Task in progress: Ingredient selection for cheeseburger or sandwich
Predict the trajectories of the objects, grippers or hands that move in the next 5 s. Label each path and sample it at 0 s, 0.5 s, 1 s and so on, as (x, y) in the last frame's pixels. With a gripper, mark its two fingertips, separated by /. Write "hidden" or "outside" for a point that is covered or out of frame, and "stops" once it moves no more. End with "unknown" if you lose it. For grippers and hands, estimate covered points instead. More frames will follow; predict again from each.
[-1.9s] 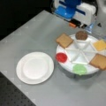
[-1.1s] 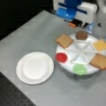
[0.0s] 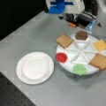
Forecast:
gripper: (62, 19)/(74, 21) (59, 21)/(70, 21) (57, 21)/(67, 21) (58, 24)/(67, 23) (56, 26)/(65, 25) (57, 30)/(66, 28) (55, 32)/(64, 29) (55, 35)/(63, 31) (55, 36)/(63, 32) (56, 38)/(63, 34) (58, 40)/(64, 35)

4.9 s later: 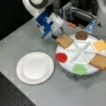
gripper: (58, 39)/(64, 35) (59, 40)/(65, 35) (60, 41)/(65, 36) (61, 41)/(66, 37) (62, 42)/(67, 37) (61, 41)/(66, 36) (62, 41)/(66, 36) (61, 41)/(66, 36) (62, 41)/(66, 36) (63, 39)/(64, 38) (64, 39)/(64, 38)

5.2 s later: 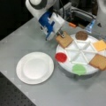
bread slice: (64, 40) (63, 32) (62, 27) (54, 32) (46, 38) (38, 43) (36, 47) (34, 51) (32, 55) (32, 58) (32, 61)
gripper: (63, 38)/(64, 37) (62, 30)/(62, 30) (61, 25)/(61, 24) (52, 30)/(52, 29) (40, 35)/(41, 35) (37, 41)/(38, 41) (35, 45)/(36, 45) (32, 50)/(33, 50) (31, 53)/(32, 53) (30, 57)/(31, 57) (31, 59)/(32, 59)

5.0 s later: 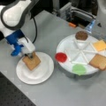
bread slice: (32, 61) (32, 61) (32, 62) (32, 62) (32, 63) (33, 63) (33, 63) (32, 64) (32, 66) (32, 67) (32, 67)
gripper: (31, 59)/(32, 59) (31, 60)/(32, 60) (31, 60)/(32, 60) (31, 60)/(32, 60) (32, 61)/(32, 61) (32, 61)/(33, 61) (32, 61)/(33, 61) (31, 61)/(34, 61) (29, 61)/(35, 61) (25, 61)/(32, 61) (22, 59)/(29, 62)

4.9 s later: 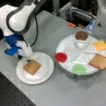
gripper: (22, 60)/(29, 62) (27, 53)/(35, 58) (32, 43)/(42, 47) (43, 37)/(53, 42) (59, 41)/(71, 47) (70, 35)/(81, 42) (77, 34)/(89, 41) (74, 39)/(87, 45) (70, 44)/(82, 51) (72, 45)/(84, 52) (73, 45)/(85, 53)

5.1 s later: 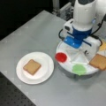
red tomato slice: (61, 57) (61, 57) (61, 57) (61, 57) (61, 57) (62, 59) (66, 63) (67, 64) (68, 65) (69, 65) (73, 67)
green lettuce leaf: (79, 70) (79, 70) (79, 70) (79, 70) (79, 70) (81, 70) (89, 69) (90, 69) (91, 68) (92, 68) (96, 66)
bread slice: (99, 62) (99, 62) (99, 62) (99, 62) (99, 62) (101, 60) (102, 55) (102, 54) (103, 53) (102, 52) (102, 49)
brown burger patty: hidden hidden hidden hidden hidden hidden hidden hidden hidden (70, 37) (68, 39)
gripper: (73, 45)/(85, 53) (73, 46)/(85, 53) (74, 47)/(86, 54) (75, 48)/(87, 55) (75, 49)/(87, 56) (76, 49)/(89, 54) (75, 49)/(90, 51) (76, 50)/(90, 51) (76, 51)/(90, 50) (76, 51)/(90, 50) (76, 53)/(89, 50)

